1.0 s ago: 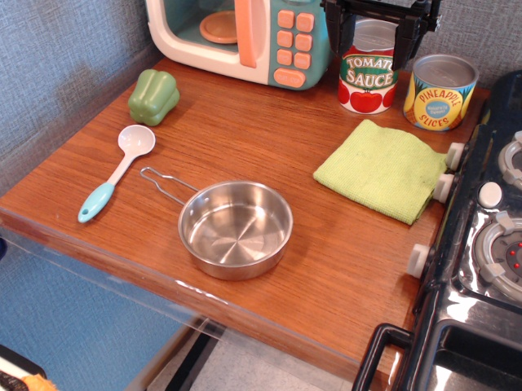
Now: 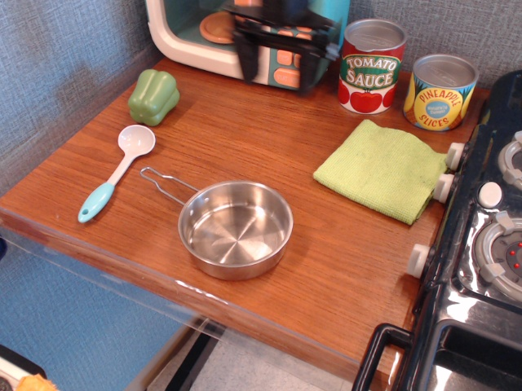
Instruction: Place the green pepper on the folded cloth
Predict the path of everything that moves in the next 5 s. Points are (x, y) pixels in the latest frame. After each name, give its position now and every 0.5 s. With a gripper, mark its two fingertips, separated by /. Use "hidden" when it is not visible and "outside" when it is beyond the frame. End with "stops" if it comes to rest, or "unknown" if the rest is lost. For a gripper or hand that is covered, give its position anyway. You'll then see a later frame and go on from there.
green bell pepper: (153, 97) (153, 97) (153, 97) (154, 97) (154, 97) (185, 80) (232, 53) (339, 86) (403, 146) (389, 147) (383, 151)
black robot gripper: (249, 80)/(306, 92) (161, 93)/(216, 105) (113, 111)/(166, 121) (118, 110)/(170, 120) (124, 110)/(174, 119) (157, 97)/(199, 105) (205, 70)/(246, 79) (302, 99)/(345, 117) (366, 152)/(407, 176) (353, 152)/(394, 176) (347, 152)/(396, 178)

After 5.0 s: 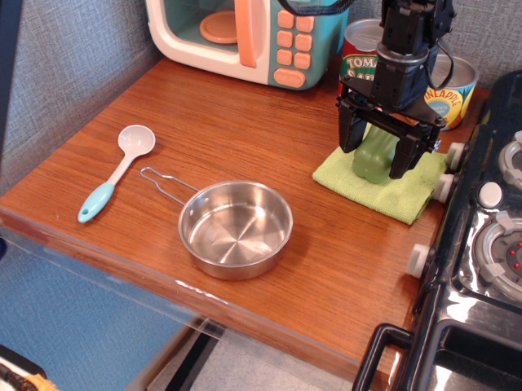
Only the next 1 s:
black robot gripper: (347, 152)/(396, 178) (303, 107)/(358, 124) (225, 107)/(275, 119)

